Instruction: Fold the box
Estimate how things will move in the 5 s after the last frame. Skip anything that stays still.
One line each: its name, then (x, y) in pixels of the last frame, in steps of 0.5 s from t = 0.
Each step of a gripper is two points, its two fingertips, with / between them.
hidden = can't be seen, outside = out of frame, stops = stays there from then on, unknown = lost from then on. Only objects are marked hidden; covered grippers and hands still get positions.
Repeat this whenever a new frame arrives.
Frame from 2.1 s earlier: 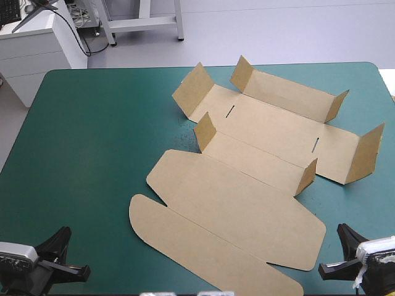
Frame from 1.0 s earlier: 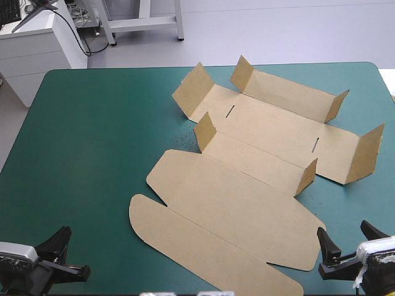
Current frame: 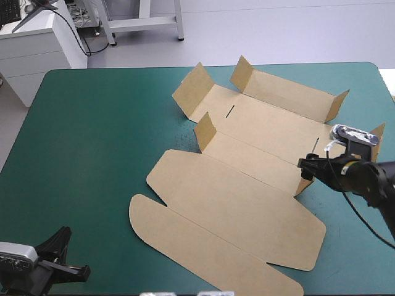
brown cardboard box: (253, 176) (253, 176) (239, 184) (222, 192) (217, 192) (212, 192) stops
left gripper: (64, 228)/(69, 228) (64, 228)/(69, 228) (64, 228)/(69, 228) (64, 228)/(69, 228) (64, 227)/(69, 228) (64, 227)/(69, 228) (63, 227)/(68, 228) (62, 227)/(67, 228) (61, 227)/(66, 228) (61, 227)/(66, 228) (54, 224)/(72, 226)
right gripper: (305, 175)/(338, 180) (303, 181)/(320, 184) (287, 171)/(296, 171) (269, 158)/(271, 156) (247, 150)/(248, 147) (225, 142)/(226, 139) (213, 133)/(215, 128) (214, 124)/(220, 113) (217, 116)/(227, 101) (231, 125)/(243, 111) (261, 164)/(272, 153)

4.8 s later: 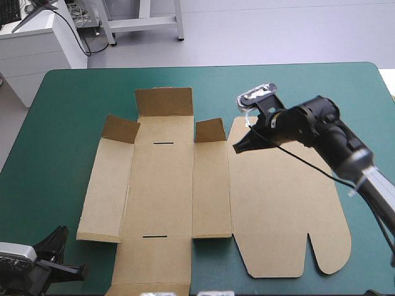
brown cardboard box: (209, 192) (209, 192) (209, 192) (209, 192) (209, 192) (210, 191) (205, 189) (187, 182) (188, 185) (205, 188) (212, 189)
left gripper: (60, 227)/(66, 228) (45, 221)/(80, 224) (73, 206)/(76, 209) (96, 203)/(77, 206) (109, 210)/(90, 217) (119, 207)/(104, 215) (106, 203)/(104, 205) (92, 164)/(89, 166) (118, 136)/(116, 136) (157, 121)/(156, 123) (165, 111)/(165, 114)
right gripper: (243, 143)/(259, 126) (285, 193)/(289, 190) (301, 205)/(305, 202) (315, 218)/(319, 214) (322, 228)/(326, 224) stops

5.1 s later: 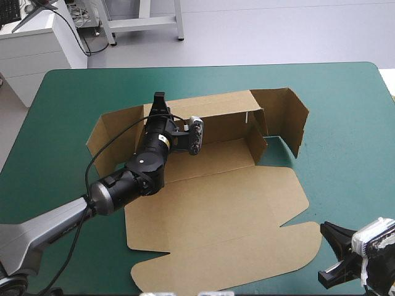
brown cardboard box: (212, 189) (217, 186) (218, 186) (218, 186) (220, 186) (222, 186) (220, 186) stops
left gripper: (165, 109)/(165, 112) (171, 109)/(171, 112) (173, 109)/(173, 112) (173, 109)/(173, 112) (174, 109)/(174, 113) (177, 110)/(177, 113) stops
right gripper: (321, 226)/(325, 222) (321, 226)/(325, 222) (307, 217)/(342, 202) (280, 145)/(305, 141) (295, 97)/(301, 99) (295, 83)/(299, 85) (295, 95)/(298, 97) (296, 116)/(298, 119) (286, 137)/(288, 142) (279, 138)/(281, 143) (264, 143)/(267, 147)

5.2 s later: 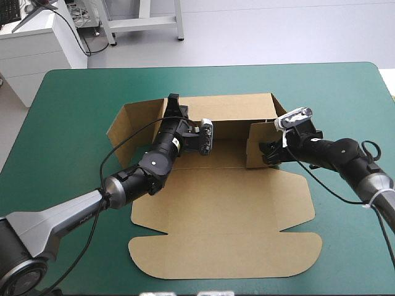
brown cardboard box: (218, 187) (215, 189) (212, 192) (213, 192) (228, 176) (225, 177) (221, 179) (219, 180) (220, 186) (223, 196) (226, 204)
left gripper: (177, 110)/(177, 113) (175, 109)/(175, 112) (185, 107)/(184, 124) (195, 109)/(194, 138) (206, 127)/(204, 154) (174, 115)/(171, 142) (118, 108)/(101, 108) (83, 131)/(77, 133) (68, 139)/(66, 142) stops
right gripper: (259, 145)/(262, 149) (262, 134)/(271, 130) (260, 134)/(267, 131) (262, 133)/(267, 131) (276, 126)/(281, 125) (274, 126)/(278, 125) (271, 127)/(276, 126) (270, 128)/(274, 127) (273, 128)/(277, 127) (279, 128)/(283, 128) (278, 139)/(282, 139)

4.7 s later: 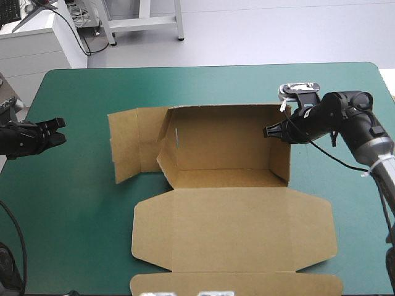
brown cardboard box: (225, 203) (226, 205) (224, 208) (223, 207) (223, 207) (223, 207) (224, 207) (225, 204) (223, 192) (220, 180) (215, 173)
left gripper: (65, 138)/(64, 141) (65, 138)/(63, 141) (65, 138)/(63, 141) (64, 138)/(63, 141) (63, 138)/(61, 142) (64, 138)/(62, 141) (64, 138)/(62, 141) (64, 138)/(62, 141) (67, 141)/(65, 144) (71, 141)/(69, 145) (93, 136)/(92, 140)
right gripper: (280, 133)/(283, 133) (276, 142)/(281, 142) (271, 143)/(281, 142) (265, 134)/(296, 131) (274, 143)/(307, 141) (267, 149)/(296, 149) (272, 152)/(288, 151) (276, 149)/(282, 148) (277, 130)/(282, 129) (277, 113)/(281, 112) (272, 109)/(276, 107)

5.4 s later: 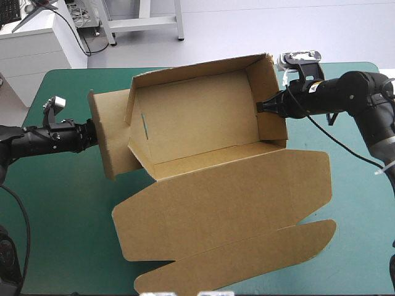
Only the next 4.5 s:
brown cardboard box: (215, 170) (230, 168) (233, 168) (232, 176) (232, 183) (233, 188) (224, 200) (218, 203) (214, 201) (214, 200)
left gripper: (114, 133)/(113, 137) (140, 120)/(140, 124) (159, 118)/(159, 124) (169, 121)/(167, 125) (173, 124)/(168, 128) (166, 133)/(152, 134) (165, 142)/(157, 143) (166, 145)/(156, 144) (171, 139)/(150, 137) (174, 110)/(142, 109)
right gripper: (268, 107)/(272, 105) (276, 102)/(280, 100) (277, 101)/(280, 100) (268, 105)/(272, 105) (263, 109)/(267, 108) (265, 116)/(269, 116) (264, 136)/(269, 135) (258, 145)/(270, 143) (249, 143)/(273, 139) (245, 126)/(276, 123)

